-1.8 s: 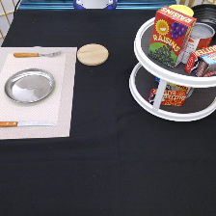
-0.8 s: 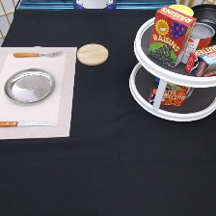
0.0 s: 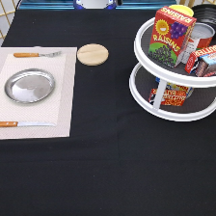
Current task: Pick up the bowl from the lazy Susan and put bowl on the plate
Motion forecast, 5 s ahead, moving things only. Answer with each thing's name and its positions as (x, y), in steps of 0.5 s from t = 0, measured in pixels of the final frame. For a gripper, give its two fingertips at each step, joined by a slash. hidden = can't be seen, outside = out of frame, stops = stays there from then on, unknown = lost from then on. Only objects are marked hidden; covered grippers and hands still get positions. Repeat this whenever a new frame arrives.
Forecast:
black bowl: (208, 20) (208, 20) (208, 20) (208, 20) (207, 19) (207, 19) (200, 17) (191, 16) (189, 16) stops
red raisins box: (171, 37) (171, 37) (171, 37) (171, 37) (172, 37) (173, 38) (183, 43) (196, 47) (199, 47) stops
green canister with yellow lid: (175, 27) (175, 27) (175, 27) (175, 27) (175, 27) (175, 28) (178, 32) (182, 36) (183, 37) stops
red and white can: (196, 43) (196, 43) (196, 43) (196, 43) (197, 43) (198, 44) (204, 44) (210, 43) hidden hidden hidden
red butter box: (204, 59) (204, 59) (204, 59) (204, 59) (204, 59) (205, 59) (210, 59) (214, 62) hidden hidden hidden
red-orange butter box: (168, 97) (168, 97) (168, 97) (168, 97) (168, 97) (170, 98) (179, 99) (188, 100) (190, 100) stops
yellow and blue can: hidden hidden hidden hidden hidden hidden (150, 67) (148, 70) (148, 71) stops
gripper: (122, 4)/outside (129, 14)/outside (132, 27)/(156, 11) (132, 40)/(154, 25) (132, 47)/(152, 33) (133, 49)/(154, 35) (134, 57)/(155, 43) (133, 67)/(156, 53) (132, 66)/(155, 51) (127, 48)/(152, 33) (127, 37)/(151, 24)

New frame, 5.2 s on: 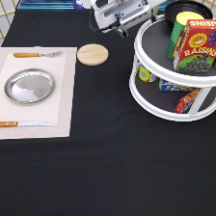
black bowl: (188, 16) (188, 16) (188, 16) (180, 17) (166, 23) (161, 27) stops
red raisins box: (200, 47) (200, 47) (200, 47) (208, 48) (214, 57) hidden hidden hidden hidden hidden hidden
green canister with yellow lid: (184, 37) (184, 37) (184, 37) (189, 39) (201, 40) (207, 39) stops
red-orange butter box: (191, 100) (191, 100) (191, 100) (200, 98) (211, 92) (213, 88) stops
yellow and blue can: (148, 72) (148, 72) (148, 72) (148, 77) (155, 88) (162, 92) stops
gripper: (128, 35)/(151, 23) (128, 36)/(152, 27) (127, 40)/(150, 31) (126, 47)/(150, 39) (128, 60)/(152, 52) (134, 68)/(160, 59) (128, 58)/(155, 46) (122, 28)/(151, 13) (128, 18)/(156, 2) (129, 24)/(156, 11) (125, 32)/(150, 21)

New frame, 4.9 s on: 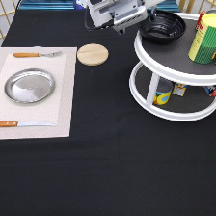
black bowl: (161, 27) (161, 27) (161, 27) (159, 27) (147, 19) (126, 17) (103, 23) (84, 32) (62, 44) (43, 51) (25, 56)
gripper: (125, 32)/(150, 21) (128, 32)/(152, 22) (136, 29)/(143, 26) (137, 30)/(137, 29) (130, 15)/(130, 15) (102, 16)/(102, 16) (83, 19)/(83, 19) (74, 24)/(74, 24) (63, 32)/(63, 32) (52, 39)/(52, 39) (38, 43)/(38, 43)

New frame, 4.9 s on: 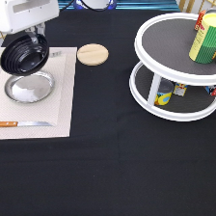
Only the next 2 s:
black bowl: (25, 55) (25, 63) (26, 72) (27, 78) (28, 80)
gripper: (39, 43)/(39, 43) (40, 56)/(40, 56) (40, 64)/(40, 64) (41, 69)/(41, 69) (45, 66)/(36, 72)

